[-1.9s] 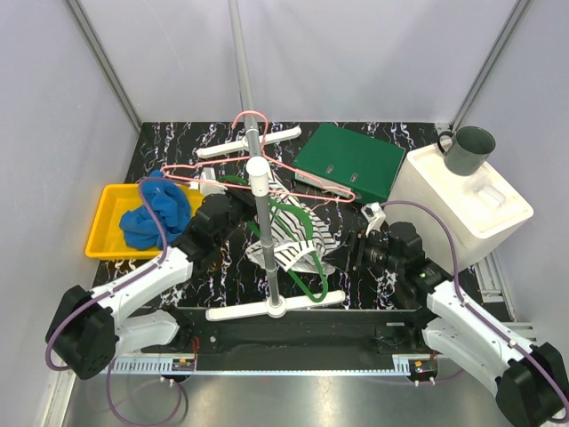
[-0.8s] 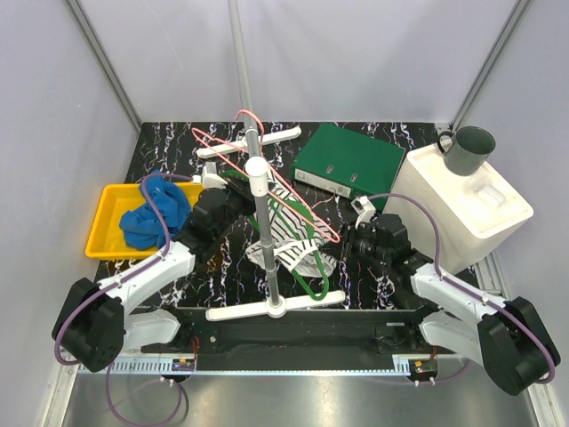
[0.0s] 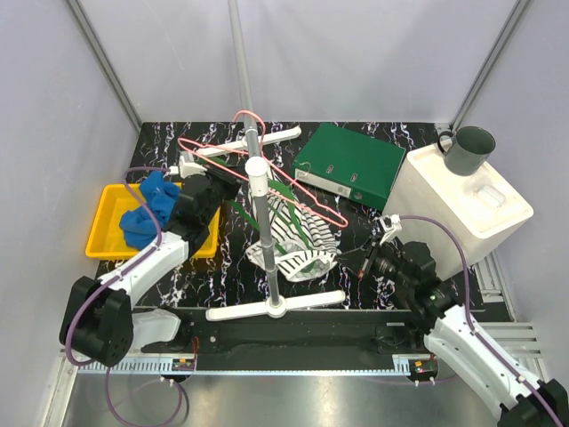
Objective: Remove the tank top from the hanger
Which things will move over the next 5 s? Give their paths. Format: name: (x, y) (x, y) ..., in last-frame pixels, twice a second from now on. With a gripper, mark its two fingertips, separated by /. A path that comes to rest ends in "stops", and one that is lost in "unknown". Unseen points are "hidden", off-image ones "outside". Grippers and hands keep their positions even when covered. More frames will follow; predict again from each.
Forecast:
green hanger: (265, 207) (254, 179) (270, 201) (286, 220) (293, 219) (315, 195) (305, 129) (278, 106) (261, 109) (254, 114) (250, 119)
robot's left gripper: (248, 168)/(248, 166) (230, 138)/(230, 137) (235, 156)/(235, 155) (265, 172)/(265, 171) (267, 174)/(267, 173) (254, 190)/(252, 174) (244, 221)/(252, 206) (253, 242)/(267, 233) (255, 248)/(271, 240) (255, 248)/(272, 241) (257, 251)/(274, 244)
robot's right gripper: (336, 257)/(336, 257) (337, 258)/(337, 258) (331, 243)/(348, 241) (319, 256)/(329, 250) (323, 251)/(323, 251) (342, 227)/(342, 227) (340, 156)/(340, 156) (317, 138)/(317, 138) (307, 139)/(307, 139) (301, 146)/(301, 146) (298, 148)/(298, 148)

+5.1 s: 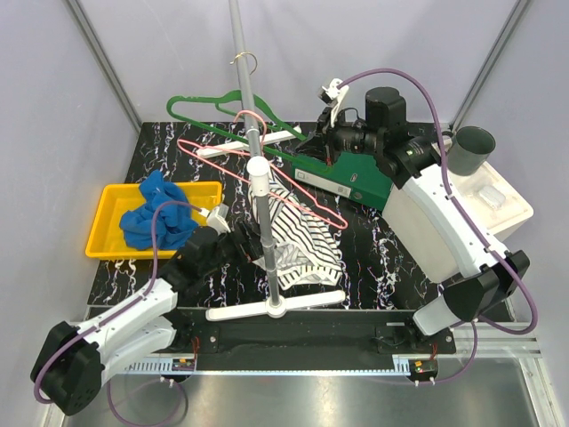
black and white striped tank top: (293, 238) (293, 238) (293, 238) (293, 239) (269, 240) (268, 240) (270, 240) (275, 240) (268, 239) (248, 234) (209, 221)
robot's left gripper: (257, 251)/(274, 244) (257, 254)/(277, 246) (264, 260)/(286, 252) (276, 250)/(276, 250) (236, 243)/(236, 243) (263, 240)/(263, 240) (267, 260)/(291, 254) (275, 256)/(292, 249) (264, 257)/(268, 255) (238, 247)/(238, 247) (177, 208)/(177, 208)
robot's right gripper: (297, 148)/(297, 148) (298, 155)/(323, 142) (348, 187)/(378, 189) (351, 212)/(380, 215) (348, 219)/(375, 220) (346, 222)/(373, 224) (346, 227)/(373, 229) (347, 228)/(373, 230) stops

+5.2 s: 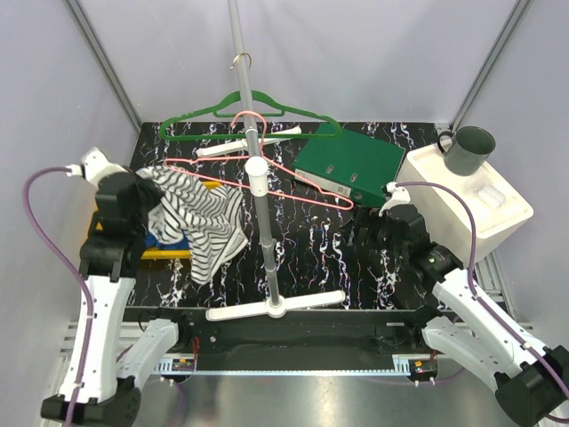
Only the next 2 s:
black and white striped tank top: (194, 216) (185, 213) (182, 213) (179, 214) (169, 214)
robot's left gripper: (150, 181)/(150, 181) (114, 137)/(114, 137) (158, 195)/(158, 195) (167, 236)/(181, 211) (172, 222)/(189, 201)

